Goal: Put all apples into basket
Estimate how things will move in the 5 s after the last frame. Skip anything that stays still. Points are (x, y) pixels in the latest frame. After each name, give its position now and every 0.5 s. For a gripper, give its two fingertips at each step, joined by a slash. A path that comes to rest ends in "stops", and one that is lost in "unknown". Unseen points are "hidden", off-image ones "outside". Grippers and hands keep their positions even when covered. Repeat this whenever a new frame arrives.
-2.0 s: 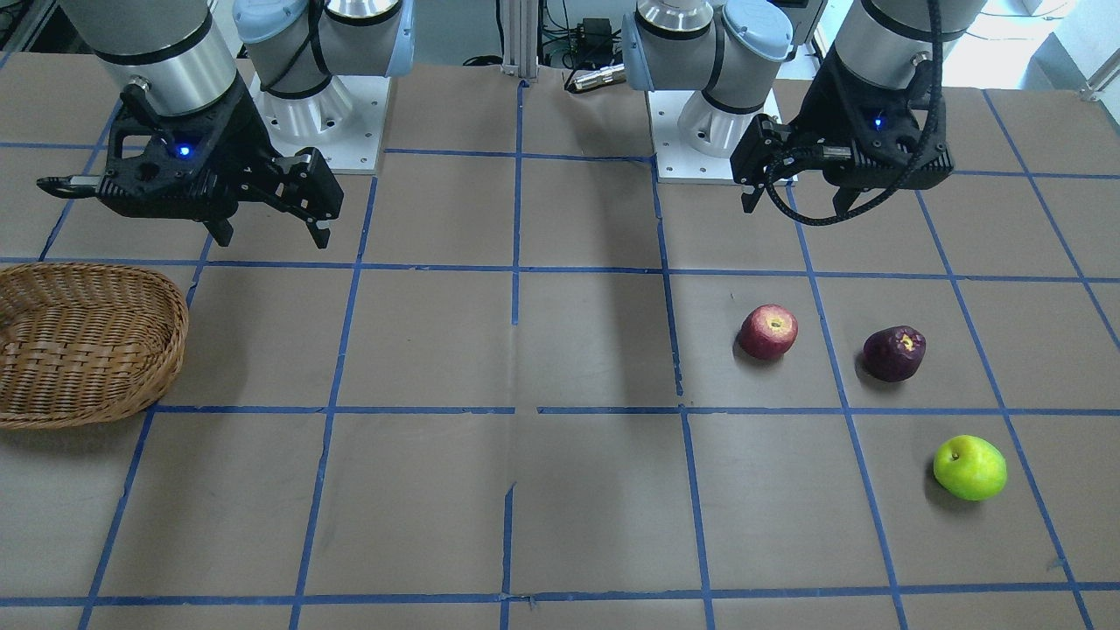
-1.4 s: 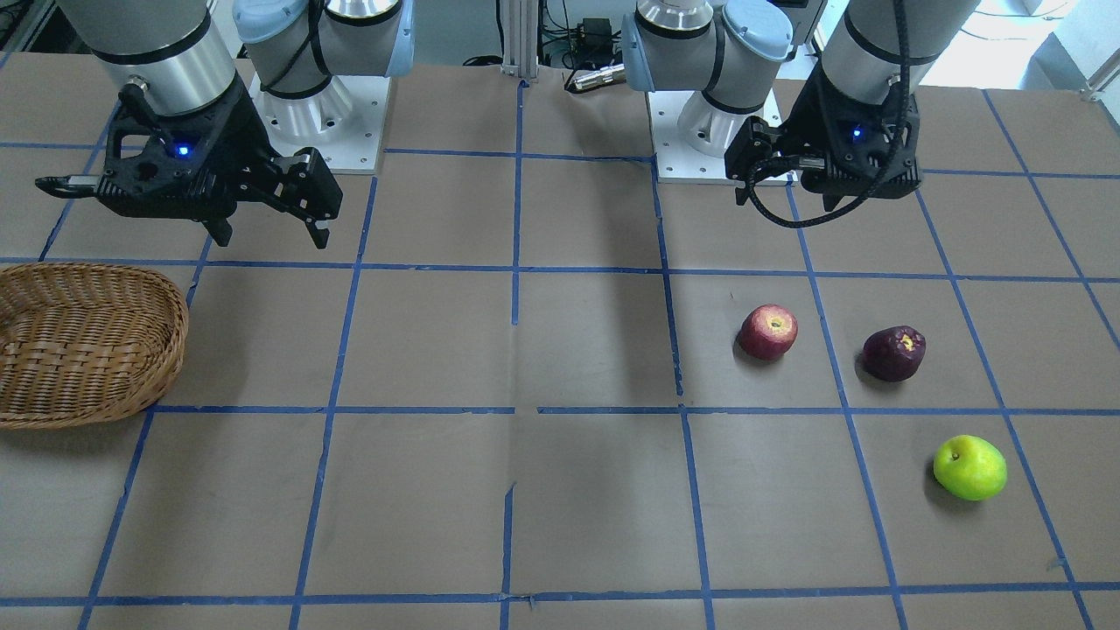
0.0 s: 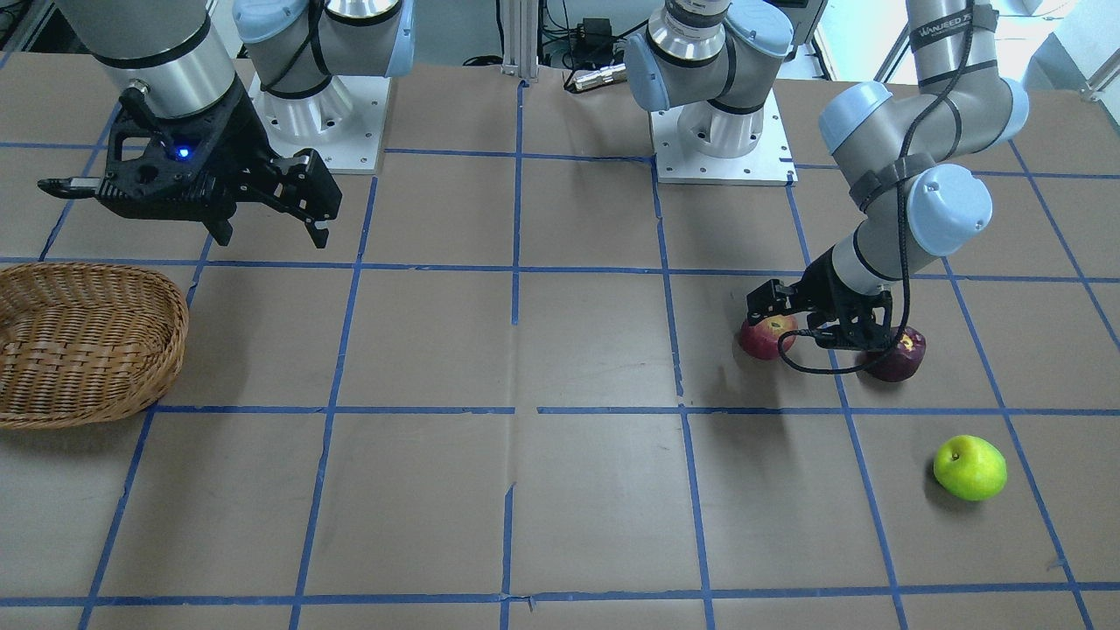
red apple: (767, 333) (769, 333) (745, 339) (657, 362) (570, 386) (520, 399) stops
robot's left gripper: (805, 324)/(751, 320) (801, 332)/(747, 329) (792, 336)/(744, 334) (716, 355)/(667, 350) (571, 384)/(520, 375) (547, 409)/(491, 401) (663, 410)/(596, 398) (901, 366)/(834, 353) (942, 355)/(884, 343) (918, 357)/(864, 345) (917, 365)/(870, 357)
robot's right gripper: (320, 241)/(233, 239) (320, 242)/(233, 240) (320, 242)/(232, 240) (320, 242)/(233, 240) (321, 242)/(234, 240) (321, 243)/(234, 241) (321, 242)/(234, 240) (322, 243)/(235, 240) (359, 274)/(274, 274) (488, 369)/(412, 372) (537, 393)/(470, 394)

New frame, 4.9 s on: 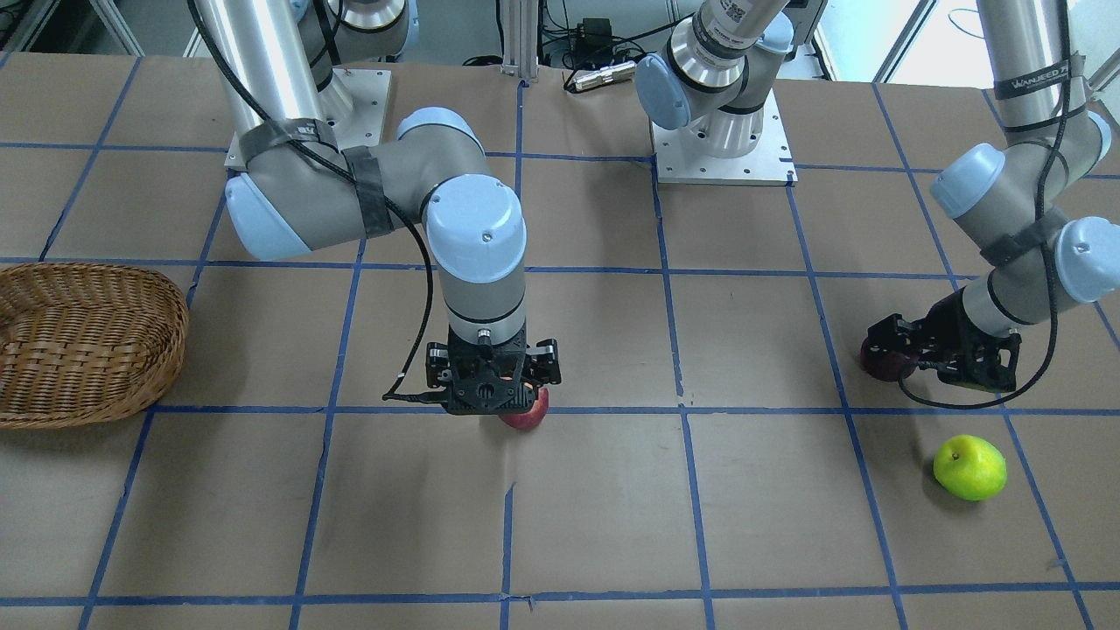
red apple: (520, 399) (520, 399) (511, 402) (501, 405) (386, 395) (192, 377) (50, 364) (36, 366) (22, 367) stops
dark purple apple: (893, 353) (920, 349) (886, 342) (842, 334) (759, 349) (648, 380) (564, 405) (547, 414) (530, 422) (520, 427) (520, 427)
robot's left gripper: (916, 364)/(866, 354) (945, 361)/(897, 355) (906, 349)/(853, 343) (858, 336)/(807, 332) (832, 342)/(781, 340) (696, 374)/(645, 374) (580, 411)/(530, 412) (543, 425)/(492, 428) (560, 421)/(502, 426) (698, 395)/(629, 395) (845, 372)/(777, 364)
robot's right gripper: (531, 390)/(461, 392) (545, 397)/(481, 400) (551, 406)/(491, 410) (549, 404)/(499, 410) (435, 411)/(377, 421) (215, 386)/(150, 395) (66, 362)/(2, 370) (22, 358)/outside (25, 347)/outside (126, 357)/(44, 370) (324, 383)/(247, 394)

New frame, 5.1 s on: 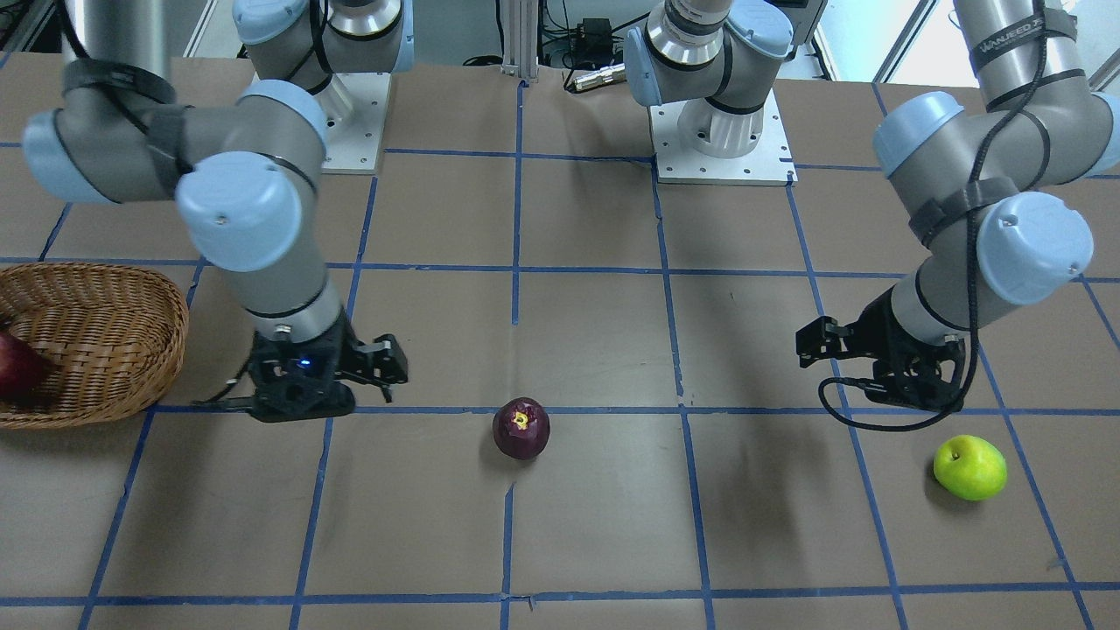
dark purple apple: (520, 427) (520, 427) (507, 427) (462, 429) (417, 430) (284, 401) (152, 372) (45, 345) (91, 335) (131, 326) (131, 326)
green apple: (969, 467) (969, 467) (969, 467) (969, 467) (969, 467) (969, 462) (968, 456) (950, 448) (821, 427) (701, 408) (635, 409)
robot's left gripper: (872, 373)/(805, 363) (971, 406)/(902, 390) (1035, 442)/(964, 426) (1047, 463)/(978, 444) (1031, 478)/(966, 455) (1016, 477)/(956, 456) (1001, 472)/(953, 454) (982, 449)/(937, 434) (868, 414)/(820, 402) (722, 397)/(671, 395) (639, 398)/(590, 403)
robot's right gripper: (387, 394)/(311, 402) (545, 428)/(475, 431) (554, 431)/(489, 434) (539, 422)/(484, 425) (463, 422)/(402, 427) (257, 392)/(186, 404) (87, 345)/(16, 363) (77, 339)/(2, 355) (73, 333)/outside (196, 348)/(115, 359) (326, 348)/(250, 354)

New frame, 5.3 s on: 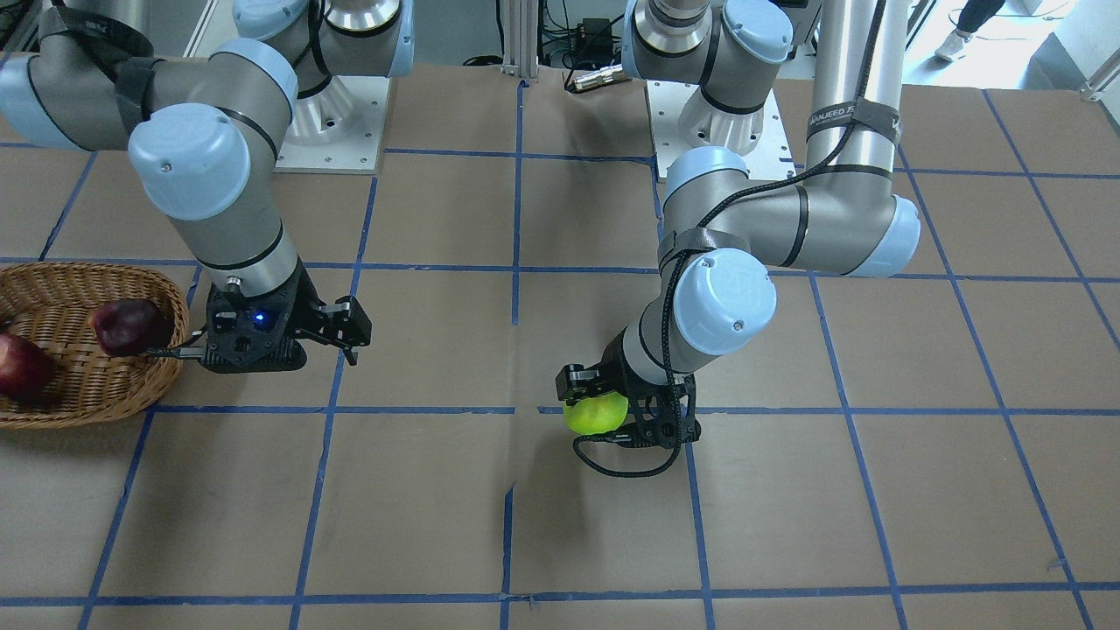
green apple: (597, 409) (562, 416) (528, 422) (518, 423) (518, 423) (500, 422) (459, 420) (418, 418) (306, 396) (141, 361) (28, 338)
robot's left gripper: (620, 395)/(572, 399) (568, 405)/(523, 414) (571, 413)/(513, 426) (664, 392)/(600, 393) (784, 277)/(706, 269) (830, 218)/(744, 212) (834, 219)/(747, 212) (832, 219)/(746, 213) stops
robot's right gripper: (351, 356)/(276, 360) (361, 361)/(288, 365) (395, 375)/(320, 379) (470, 388)/(396, 391) (546, 401)/(477, 406) (560, 424)/(495, 432) (557, 421)/(501, 430) (511, 418)/(455, 428) (328, 403)/(261, 414) (136, 346)/(67, 360) (62, 331)/outside

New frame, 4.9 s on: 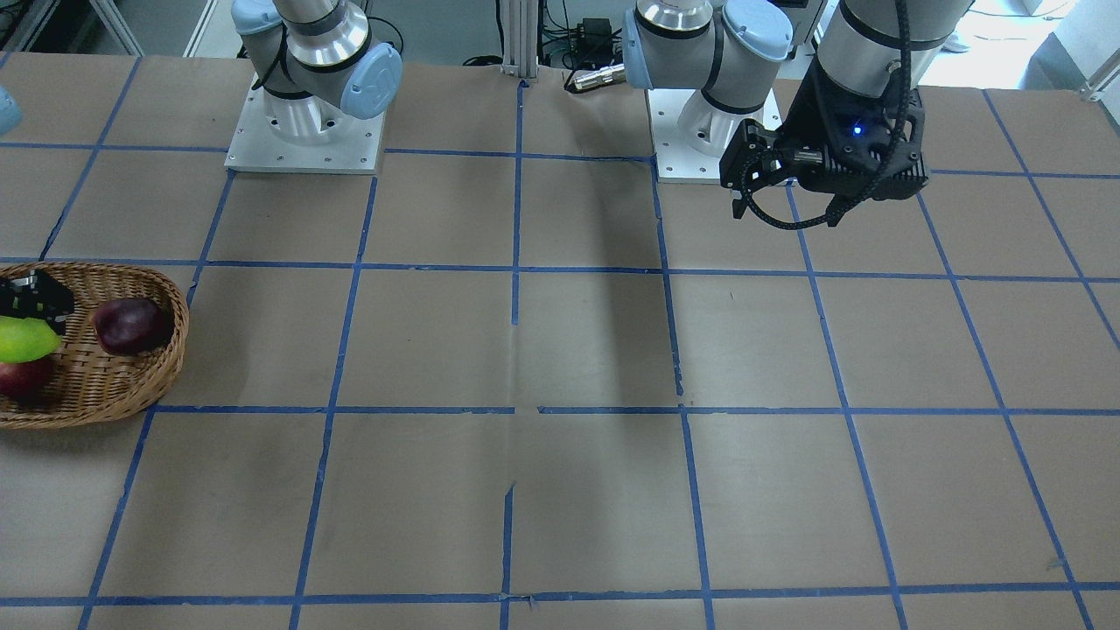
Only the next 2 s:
green apple: (23, 336) (40, 341) (58, 347) (68, 350) (68, 350)
robot's right gripper: (67, 330)/(0, 345) (67, 316)/outside (65, 251)/outside (159, 221)/(65, 230) (298, 231)/(205, 233)

